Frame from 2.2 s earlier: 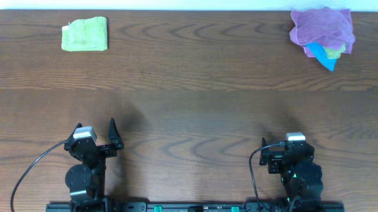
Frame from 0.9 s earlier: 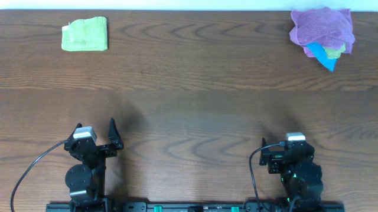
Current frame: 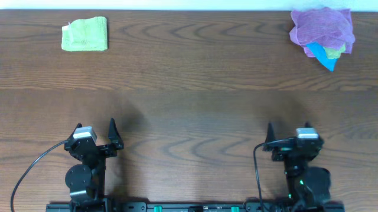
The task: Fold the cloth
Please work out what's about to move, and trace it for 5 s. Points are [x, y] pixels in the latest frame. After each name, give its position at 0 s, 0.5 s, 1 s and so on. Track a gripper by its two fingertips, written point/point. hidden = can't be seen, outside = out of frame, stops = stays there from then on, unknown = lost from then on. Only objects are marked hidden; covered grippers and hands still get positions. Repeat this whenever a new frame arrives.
robot's right gripper: [271, 122]/[305, 122] [303, 88]/[341, 96] [309, 39]/[341, 45] [329, 22]/[358, 30] [327, 30]/[349, 38] [320, 35]/[339, 44] [323, 38]/[339, 53] [329, 27]/[343, 44] [326, 37]/[338, 54] [328, 39]/[336, 51] [328, 38]/[335, 50]

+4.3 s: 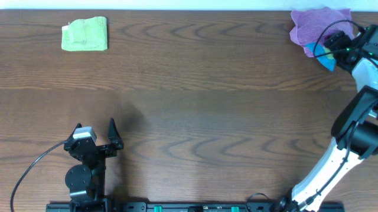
purple cloth: [322, 28] [321, 28] [321, 28] [320, 26] [320, 26] [320, 26] [320, 26] [320, 26] [306, 26] [289, 26] [243, 39]
robot's right gripper: [327, 38]/[338, 53] [331, 42]/[334, 47] [326, 36]/[333, 48] [328, 31]/[335, 43] [322, 38]/[330, 52] [325, 35]/[334, 47] [324, 29]/[332, 40] [330, 35]/[330, 35] [320, 26]/[320, 26] [287, 5]/[287, 5] [241, 12]/[241, 12]

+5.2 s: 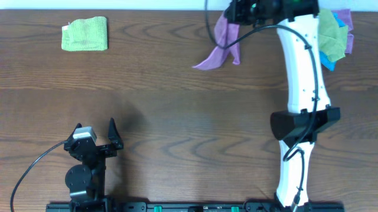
purple cloth: [222, 45] [219, 57] [225, 76] [242, 102] [252, 125] [205, 129] [171, 131] [176, 118] [185, 105] [185, 102] [182, 91]
robot's right gripper: [223, 16]/[223, 16] [218, 51]/[218, 51] [215, 39]/[215, 39] [244, 42]/[244, 42] [258, 103]/[258, 103] [184, 111]/[184, 111] [180, 100]/[180, 100] [188, 71]/[188, 71] [198, 70]/[198, 70] [192, 65]/[192, 65] [189, 47]/[189, 47]

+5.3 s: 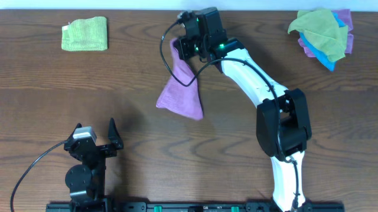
purple cloth: [181, 90] [175, 83] [186, 77] [204, 72] [203, 77] [195, 83] [188, 88] [182, 92] stops
robot's right gripper: [174, 44]/[174, 44] [158, 50]/[158, 50] [193, 40]/[193, 40] [204, 49]/[204, 49] [199, 55]/[199, 55] [168, 73]/[168, 73] [225, 57]/[255, 49] [191, 74]/[211, 64] [176, 107]/[190, 95] [175, 110]/[187, 99] [178, 109]/[183, 103]

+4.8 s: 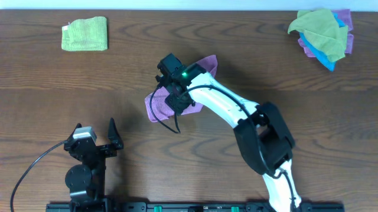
purple cloth: [182, 92] [183, 92] [185, 93] [197, 101] [211, 103] [211, 98] [189, 88] [167, 75] [163, 73] [160, 82] [145, 96]
robot's right gripper: [175, 110]/[185, 100] [182, 107]/[186, 103] [184, 93]/[184, 93] [227, 98]/[227, 98] [254, 99]/[254, 99] [218, 63]/[218, 63] [179, 42]/[179, 42] [159, 45]/[159, 45] [146, 44]/[146, 44] [145, 46]/[145, 46] [123, 70]/[123, 70]

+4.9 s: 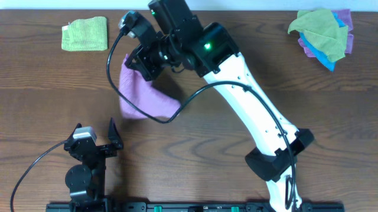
purple cloth: [144, 94] [152, 104] [170, 98] [188, 84] [196, 76] stops
robot's right gripper: [125, 67]/[125, 67] [150, 59]/[150, 59] [193, 54]/[193, 54] [225, 40]/[225, 40] [227, 46]/[252, 42] [236, 34]/[265, 29] [227, 78]/[243, 75] [214, 101]/[228, 99] [213, 100]/[225, 98] [212, 100]/[223, 98] [216, 99]/[219, 99]

